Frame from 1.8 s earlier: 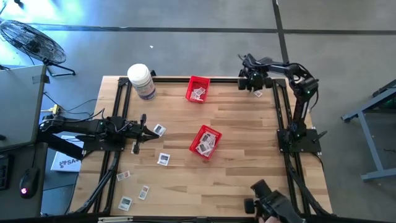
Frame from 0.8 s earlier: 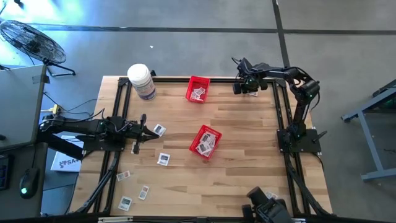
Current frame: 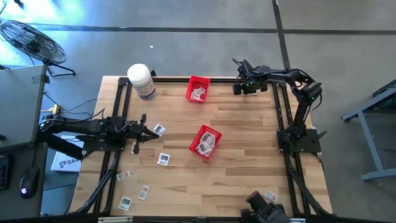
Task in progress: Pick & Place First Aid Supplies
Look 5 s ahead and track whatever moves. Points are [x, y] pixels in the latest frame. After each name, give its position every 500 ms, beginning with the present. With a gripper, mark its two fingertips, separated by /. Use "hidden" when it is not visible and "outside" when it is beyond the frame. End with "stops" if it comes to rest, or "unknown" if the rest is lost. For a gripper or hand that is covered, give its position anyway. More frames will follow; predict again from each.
small white sachet: [251, 92] [251, 95] [251, 97] [251, 99] [251, 99] [250, 99] [245, 99] [222, 96] [199, 93] [195, 95] [196, 95]
robot's right gripper: [248, 97]/[248, 97] [241, 98]/[241, 98] [246, 101]/[248, 99] [246, 98]/[251, 96] [247, 98]/[251, 97] [246, 99]/[250, 98] [247, 99]/[248, 99] [242, 95]/[242, 95] [196, 86]/[196, 86] [193, 89]/[193, 89] [196, 93]/[198, 90]

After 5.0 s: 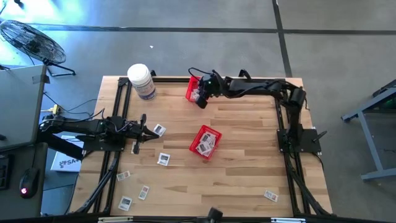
small white sachet: [271, 196] [271, 196] [271, 196] [271, 196] [271, 196] [271, 198] hidden hidden hidden [234, 184] [233, 184]
robot's right gripper: [196, 93]/[198, 90] [212, 136]/[213, 132] [256, 179]/[260, 174] [264, 193]/[270, 191] [262, 194]/[268, 193] [264, 203]/[269, 200] [269, 201]/[271, 198] [247, 196]/[249, 192] [227, 190]/[228, 186] [231, 187]/[232, 182] [230, 184]/[230, 180]

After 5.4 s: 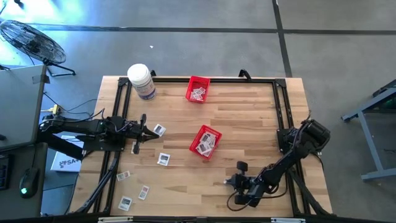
small white sachet: [230, 182] [220, 177] [196, 125] [194, 92] [196, 93] stops
robot's left gripper: [159, 137]/[159, 138] [159, 137]/[159, 138] [159, 137]/[159, 138] [159, 137]/[159, 138] [159, 137]/[159, 138] [159, 133]/[159, 134] [160, 127]/[159, 128] [164, 125]/[164, 125] [157, 125]/[158, 126] [153, 121]/[157, 124] [157, 124]/[160, 127]
robot's right gripper: [228, 181]/[228, 180] [218, 177]/[218, 177] [189, 124]/[189, 124] [194, 91]/[194, 91] [190, 94]/[192, 90] [187, 147]/[187, 143] [191, 150]/[192, 146] [191, 149]/[191, 146] [190, 149]/[191, 146] [188, 142]/[189, 139] [187, 142]/[188, 139]

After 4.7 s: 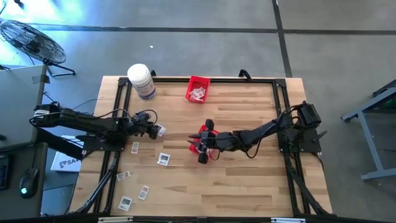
square white packet with dark label: [160, 130] [160, 131] [160, 131] [160, 132] [160, 132] [160, 133] [161, 133] [165, 137] [168, 138] [180, 139] [197, 140]
robot's left gripper: [154, 123]/[159, 126] [157, 125]/[160, 127] [158, 126]/[160, 128] [158, 127]/[162, 131] [157, 130]/[160, 133] [157, 131]/[159, 133] [158, 132]/[158, 132] [163, 132]/[163, 132] [169, 133]/[169, 133] [180, 136]/[180, 136] [202, 138]/[202, 138]
robot's right gripper: [188, 141]/[188, 138] [187, 142]/[188, 139] [188, 142]/[189, 139] [188, 142]/[189, 138] [188, 141]/[189, 138] [188, 141]/[189, 138] [188, 141]/[189, 138] [189, 141]/[189, 137] [189, 139]/[190, 136] [201, 133]/[202, 129] [206, 132]/[207, 128]

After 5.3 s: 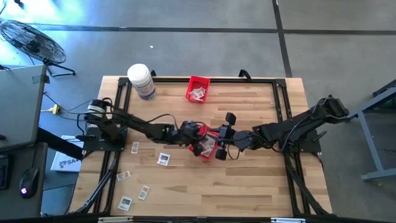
robot's left gripper: [205, 138]/[205, 138] [200, 135]/[201, 139] [168, 151]/[170, 155] [156, 157]/[159, 163] [161, 159]/[159, 167] [162, 158]/[159, 165] [161, 159]/[160, 162] [164, 157]/[163, 161] stops
robot's right gripper: [207, 134]/[208, 131] [200, 137]/[202, 133] [197, 136]/[198, 132] stops

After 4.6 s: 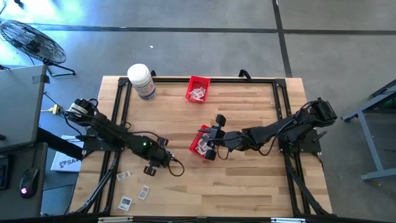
square white packet with dark label: [168, 157] [168, 156] [169, 155] hidden hidden hidden [204, 140] [208, 141] stops
robot's left gripper: [164, 157]/[162, 161] [167, 157]/[165, 161] [167, 158]/[165, 162] [166, 155]/[165, 158] [169, 151]/[169, 151] [180, 149]/[180, 149] [202, 143]/[202, 143] [206, 139]/[206, 143] [178, 147]/[177, 151] [148, 169]/[148, 174] [133, 191]/[134, 196]
robot's right gripper: [197, 135]/[198, 132] [197, 135]/[198, 132] [197, 135]/[198, 132] [197, 136]/[198, 132] [196, 138]/[197, 135] [200, 129]/[201, 126] [218, 128]/[219, 125] [217, 130]/[219, 127] [216, 131]/[218, 128] [212, 134]/[213, 131] [209, 140]/[210, 137]

